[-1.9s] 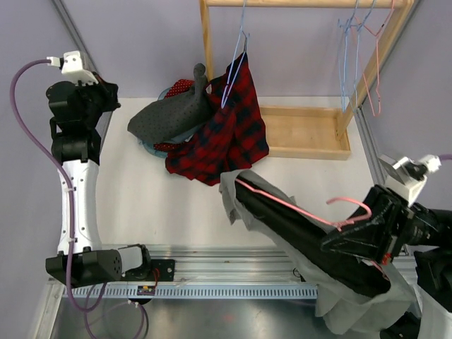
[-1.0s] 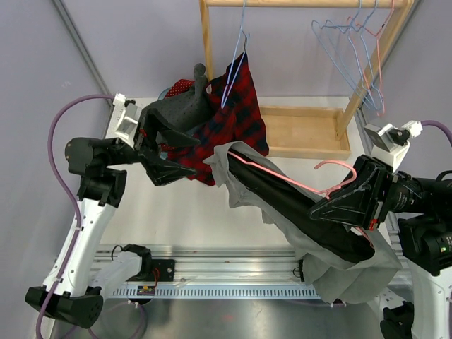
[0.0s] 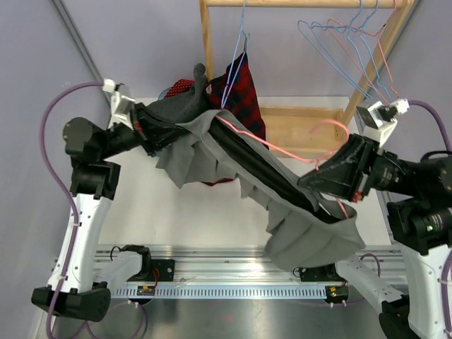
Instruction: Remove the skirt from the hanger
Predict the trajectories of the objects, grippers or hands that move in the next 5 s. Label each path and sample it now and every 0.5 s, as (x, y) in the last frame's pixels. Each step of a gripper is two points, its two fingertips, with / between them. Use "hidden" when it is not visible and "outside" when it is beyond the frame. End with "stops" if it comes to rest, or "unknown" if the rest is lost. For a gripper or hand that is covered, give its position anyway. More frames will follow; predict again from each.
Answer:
gray pleated skirt: (263, 185) (242, 220) (226, 233) (193, 209) (193, 214) (196, 215) (197, 216) (198, 216) (198, 217) (194, 211) (171, 166)
pink wire hanger: (293, 160) (334, 145) (324, 122) (295, 93) (291, 45) (290, 31) (285, 26) (282, 30) (281, 57) (284, 103) (284, 124)
blue wire hanger: (338, 48) (338, 49) (339, 49) (339, 49) (340, 45) (348, 43) (356, 44) (355, 47) (339, 56) (300, 104) (282, 120)
robot's left gripper: (189, 126)/(189, 126) (190, 137)/(190, 137) (210, 173)/(210, 173) (173, 147)/(173, 147) (174, 155)/(174, 155) (178, 157)/(178, 157) (181, 158)/(181, 158) (184, 160)/(184, 160) (185, 161)/(185, 161) (184, 162)/(184, 162) (132, 84)/(132, 84)
robot's right gripper: (301, 181)/(301, 181) (317, 180)/(317, 180) (304, 97)/(304, 97) (282, 78)/(282, 78) (282, 35)/(282, 35) (285, 18)/(285, 18) (286, 9)/(286, 9) (284, 5)/(284, 5) (273, 37)/(273, 58) (276, 51)/(277, 58) (296, 85)/(302, 99)

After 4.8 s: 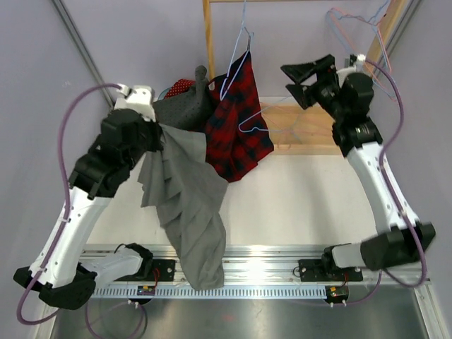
gray pleated skirt: (186, 198) (140, 100) (161, 120) stops
pink wire hanger: (284, 124) (284, 126) (284, 126) (284, 126) (284, 126) (285, 125) (302, 113) (312, 138) (296, 151) (287, 159) (291, 158)
robot's left gripper: (160, 128)/(160, 128) (123, 19)/(123, 19) (173, 108)/(193, 104) (129, 129)/(156, 124) (132, 171)/(158, 167) (137, 176)/(162, 173) (144, 175)/(168, 173) (176, 149)/(195, 165) (250, 166)/(267, 191) (261, 158)/(278, 182) (258, 152)/(267, 169)
robot's right gripper: (284, 68)/(288, 85) (317, 118)/(330, 127) (293, 141)/(311, 153) (283, 126)/(297, 135) (281, 131)/(292, 138) (283, 136)/(283, 136) (297, 125)/(297, 125) (310, 157)/(310, 157) (299, 170)/(299, 170) (298, 180)/(298, 180) (301, 179)/(301, 179)

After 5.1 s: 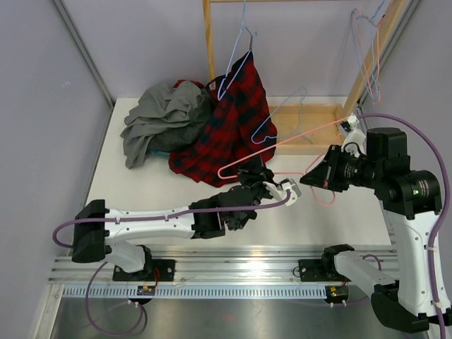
pink wire hanger: (294, 156) (298, 153) (278, 163) (302, 94) (268, 55) (256, 43) (248, 38) (250, 41) (249, 44) (244, 46) (240, 52)
red plaid skirt: (230, 131) (230, 131) (230, 131) (230, 131) (230, 131) (230, 131) (231, 128) (234, 124) (236, 122) (235, 128) (235, 128)
blue wire hanger: (237, 53) (237, 53) (237, 53) (237, 53) (237, 53) (238, 50) (239, 45) (241, 42) (240, 41) (232, 49) (228, 56)
blue wire hanger: (286, 122) (286, 122) (286, 122) (286, 122) (286, 122) (286, 122) (290, 125) (293, 126) (297, 127) stops
robot's left gripper: (260, 156)/(264, 162) (263, 165)/(263, 166) (251, 176)/(251, 176) (282, 132)/(282, 132) (263, 81)/(263, 81) (264, 56)/(264, 56) (251, 42)/(251, 42) (258, 55)/(259, 55) (247, 81)/(267, 78) (238, 79)/(262, 80) (190, 125)/(218, 129)
robot's right gripper: (303, 180)/(303, 180) (300, 178)/(304, 179) (295, 158)/(314, 163) (354, 153)/(374, 158) (349, 169)/(367, 176) (337, 173)/(354, 181) (326, 176)/(343, 186) (324, 178)/(340, 188) (329, 181)/(345, 190) (337, 181)/(353, 188) (322, 145)/(340, 155)

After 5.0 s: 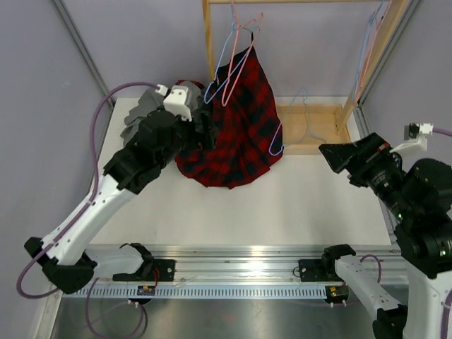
pink wire hanger: (240, 52) (240, 51) (240, 51) (235, 52) (231, 53) (237, 55) (242, 57) (245, 62) (248, 59) (256, 50) (268, 51)
red plaid skirt: (235, 128) (235, 128) (235, 128) (235, 128) (235, 128) (235, 125) (234, 122) (235, 135) (228, 150) (234, 170) (229, 158)
blue wire hanger: (228, 56) (228, 56) (228, 56) (225, 55) (224, 56) (227, 58) (226, 57) (231, 65) (233, 62) (238, 64) (252, 64)
robot's left gripper: (190, 125)/(218, 129) (174, 140)/(202, 142) (196, 135)/(221, 137) (194, 152)/(218, 154) (194, 153)/(218, 155) (198, 128)/(223, 132) (235, 118)/(236, 118) (219, 133)/(220, 133) (218, 145)/(219, 146) (246, 193)/(247, 193) (205, 156)/(206, 156)
robot's right gripper: (322, 145)/(340, 155) (270, 84)/(289, 94) (226, 58)/(245, 65) (207, 63)/(223, 69) (213, 59)/(213, 59) (219, 65)/(219, 65) (226, 65)/(226, 65) (229, 65)/(229, 65) (230, 66)/(230, 66) (237, 50)/(237, 50) (247, 57)/(247, 57)

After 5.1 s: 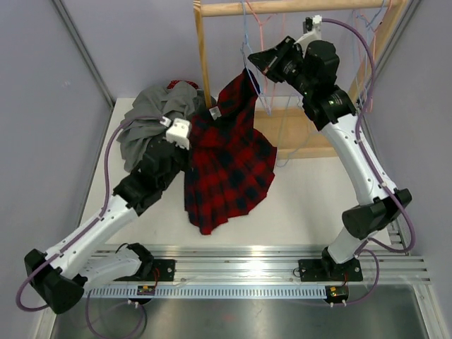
pink wire hanger: (270, 51) (317, 53) (305, 49) (282, 50) (275, 52) (284, 54) (280, 54) (277, 55) (279, 55) (278, 59) (275, 60)
red plaid skirt: (228, 157) (199, 147) (192, 140) (192, 140) (192, 140) (192, 141) (192, 141) (192, 141) (193, 141) (189, 136) (177, 122)
blue wire hanger: (254, 64) (256, 65) (261, 64) (264, 63) (268, 59) (272, 58) (272, 58) (271, 59) (264, 59) (271, 76) (296, 127)
robot's left gripper: (193, 149)/(193, 149) (161, 113)/(162, 113) (145, 103)/(146, 103) (146, 110)/(147, 109) (146, 111)/(147, 111) (148, 112)/(148, 112) (149, 111)/(149, 111) (150, 111)/(151, 111) (152, 111)/(152, 111) (151, 106)/(152, 105) (126, 73)/(126, 73)
robot's right gripper: (252, 57)/(252, 57) (298, 52)/(298, 52) (284, 42)/(284, 42) (274, 55)/(275, 68) (306, 48)/(319, 65) (299, 26)/(314, 40) (285, 44)/(295, 55) (279, 42)/(285, 51) (267, 55)/(267, 55) (272, 42)/(272, 42) (306, 122)/(306, 122)

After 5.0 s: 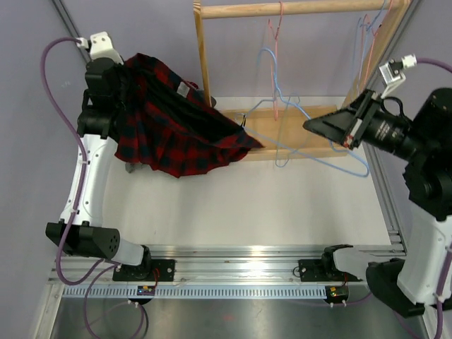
pink wire hanger: (275, 60) (272, 60) (271, 60) (273, 60) (274, 59) (273, 57) (274, 55) (285, 55) (275, 55) (284, 55) (275, 54)
red plaid skirt: (177, 121) (165, 119) (166, 124) stops
blue wire hanger: (297, 127) (294, 130) (295, 118) (285, 64) (280, 63) (272, 60) (267, 56) (283, 57) (266, 55) (279, 56) (270, 55)
robot's left gripper: (126, 73)/(126, 73) (111, 25)/(112, 25) (135, 76)/(157, 68) (115, 108)/(140, 95) (126, 164)/(151, 156) (129, 179)/(155, 171) (129, 181)/(154, 173) (132, 181)/(157, 175) (135, 181)/(160, 176) stops
robot's right gripper: (306, 122)/(306, 122) (316, 148)/(316, 148) (311, 135)/(311, 135) (298, 57)/(298, 57) (287, 47)/(287, 47) (278, 61)/(292, 71) (316, 59)/(340, 72) (306, 136)/(326, 148) (302, 131)/(319, 142) (301, 136)/(315, 145) (305, 141)/(305, 141)

